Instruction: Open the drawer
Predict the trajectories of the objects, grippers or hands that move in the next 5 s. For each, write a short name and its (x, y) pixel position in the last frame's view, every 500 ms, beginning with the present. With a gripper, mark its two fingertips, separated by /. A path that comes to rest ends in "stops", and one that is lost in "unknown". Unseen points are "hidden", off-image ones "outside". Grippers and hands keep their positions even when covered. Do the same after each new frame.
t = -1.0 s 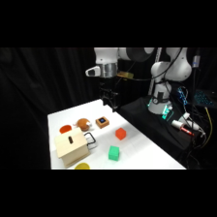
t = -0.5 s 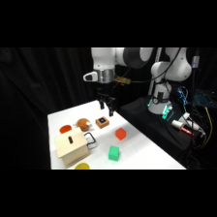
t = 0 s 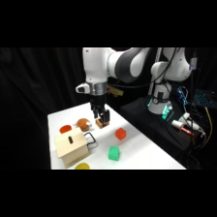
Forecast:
wooden drawer with red front and black handle: (77, 145) (77, 145) (77, 145) (77, 145) (77, 145) (77, 145) (78, 145) (79, 144) (82, 142) (85, 141) (86, 140)
black robot gripper: (96, 118)/(104, 126) (90, 128)/(98, 137) (86, 136)/(94, 144) (86, 140)/(92, 147) (86, 142)/(91, 150) (87, 145)/(91, 151) (90, 144)/(94, 150) (95, 142)/(98, 148) (99, 139)/(102, 145) (102, 139)/(105, 144) (102, 139)/(106, 144)

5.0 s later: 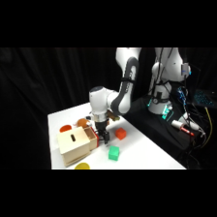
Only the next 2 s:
wooden drawer with red front and black handle: (86, 140) (87, 139) (89, 139) (90, 138) (91, 138)
black robot gripper: (102, 139)/(106, 144) (104, 136)/(108, 141) (105, 131)/(110, 137) (105, 127)/(111, 133) (105, 123)/(113, 130)

